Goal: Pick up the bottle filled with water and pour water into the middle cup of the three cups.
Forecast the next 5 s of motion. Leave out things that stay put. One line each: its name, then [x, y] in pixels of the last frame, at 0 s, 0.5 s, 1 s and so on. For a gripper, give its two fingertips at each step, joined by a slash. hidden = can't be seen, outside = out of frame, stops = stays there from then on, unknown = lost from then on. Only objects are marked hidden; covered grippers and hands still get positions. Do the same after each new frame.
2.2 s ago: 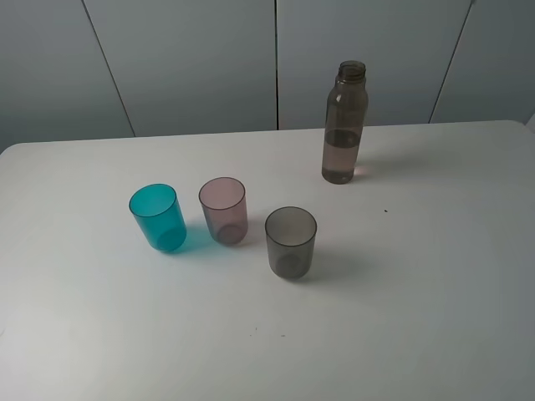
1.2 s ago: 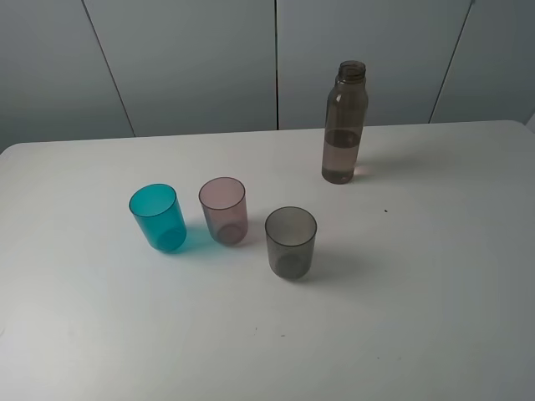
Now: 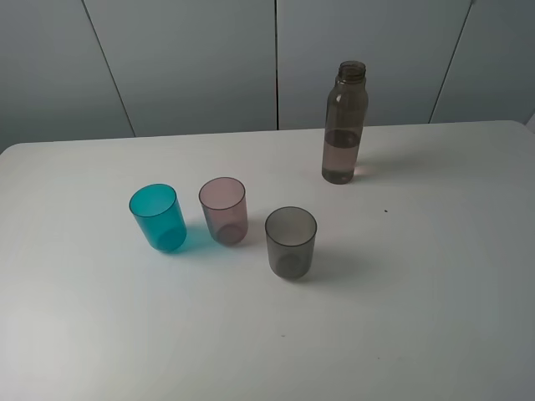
black robot gripper: outside outside [368, 132]/[371, 125] [349, 184]/[351, 177] [324, 172]/[337, 164] [316, 158]/[344, 144] [314, 152]/[346, 138] [313, 146]/[349, 133] [315, 139]/[354, 130] [313, 135]/[354, 129] [309, 135]/[351, 129]

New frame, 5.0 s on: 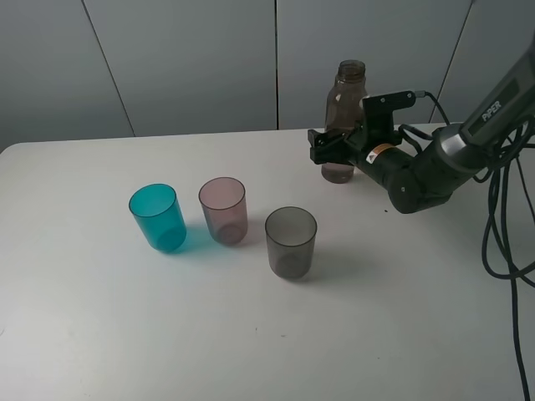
brown translucent bottle: [344, 124] [341, 124] [337, 124] [326, 124] [286, 121] [277, 125] [278, 129] [277, 132] [270, 135] stops
black robot gripper: [309, 135]/[351, 129] [309, 137]/[347, 130] [308, 139]/[343, 130] [301, 141]/[333, 130] [265, 143]/[294, 121] [269, 149]/[286, 115] [283, 154]/[286, 110] [288, 154]/[285, 107] [284, 157]/[278, 110] [284, 158]/[272, 111] [288, 156]/[272, 111]

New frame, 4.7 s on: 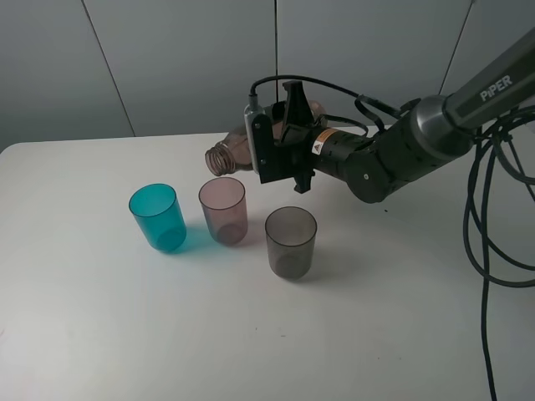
brown translucent bottle: [267, 137] [272, 135] [275, 135] [277, 134] [278, 132] [279, 129] [280, 122] [278, 114] [272, 115] [269, 118] [272, 122]
black robot gripper: [285, 158]/[271, 111] [289, 155]/[273, 110] [293, 153]/[273, 110] [295, 151]/[273, 109] [296, 148]/[272, 107] [298, 143]/[270, 105] [299, 135]/[268, 97] [297, 125]/[262, 89] [292, 124]/[254, 92] [286, 132]/[259, 95] [275, 150]/[286, 107]

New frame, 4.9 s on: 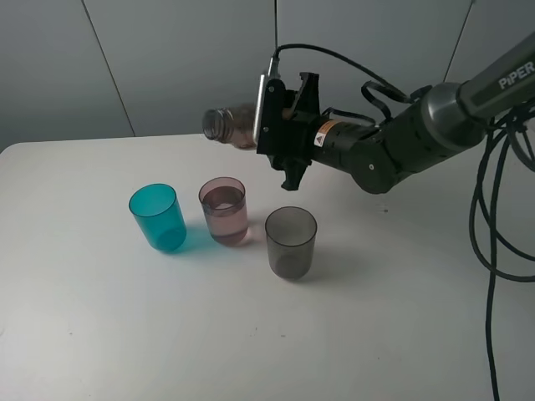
brown translucent bottle: [264, 127] [296, 107] [319, 96] [314, 112] [309, 128] [305, 140] stops
black robot gripper: [273, 156]/[279, 109] [282, 131]/[307, 104] [288, 116]/[326, 103] [281, 133]/[319, 114] [275, 150]/[312, 125] [273, 165]/[309, 135] [295, 175]/[332, 147] [351, 149]/[375, 129] [400, 87]/[405, 80] outside outside

